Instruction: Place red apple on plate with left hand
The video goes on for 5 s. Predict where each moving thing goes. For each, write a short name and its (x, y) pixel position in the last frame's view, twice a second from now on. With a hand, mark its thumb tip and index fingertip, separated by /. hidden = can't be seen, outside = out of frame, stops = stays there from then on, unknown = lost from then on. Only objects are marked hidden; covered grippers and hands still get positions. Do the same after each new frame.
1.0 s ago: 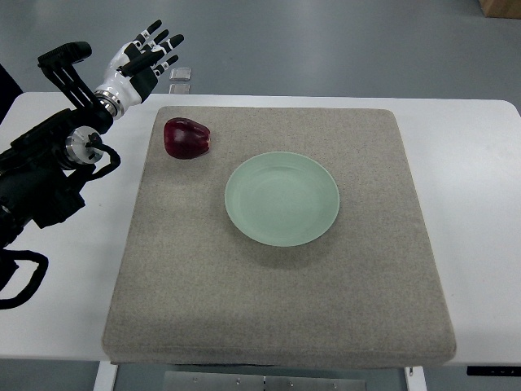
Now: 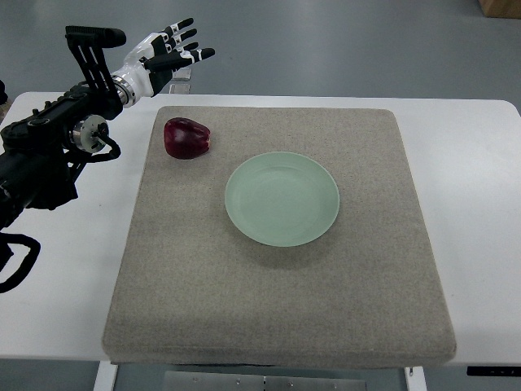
dark red apple: (186, 138) (186, 138) (186, 138) (186, 138) (186, 138) (186, 138) (186, 138) (195, 135) (214, 129) (242, 143) (268, 162)
black and white robot hand: (212, 52)/(191, 20) (221, 98)/(218, 48) (218, 139)/(233, 86) (208, 153)/(234, 102) (191, 157)/(222, 108) (186, 160)/(221, 112) (183, 165)/(219, 121) (193, 159)/(222, 127) (213, 152)/(239, 124) (240, 167)/(269, 141) (264, 187)/(297, 161)

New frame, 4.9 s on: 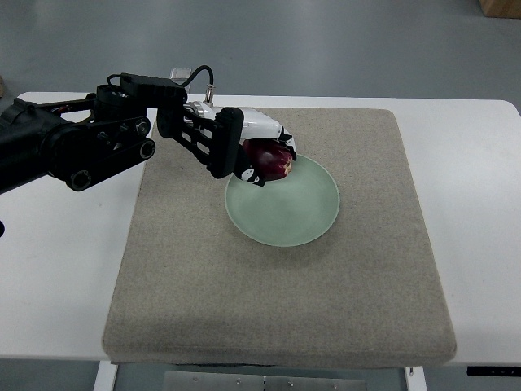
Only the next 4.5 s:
dark red apple: (266, 159) (274, 172) (283, 184) (291, 187) stops
black and white robot hand: (262, 184)/(295, 158) (270, 197)/(305, 169) (277, 209)/(316, 179) (272, 207)/(320, 167) (246, 183)/(288, 141) (237, 148)/(264, 95) (210, 81)/(201, 44) (188, 30)/(156, 8) (187, 42)/(164, 24) (185, 39)/(162, 22)

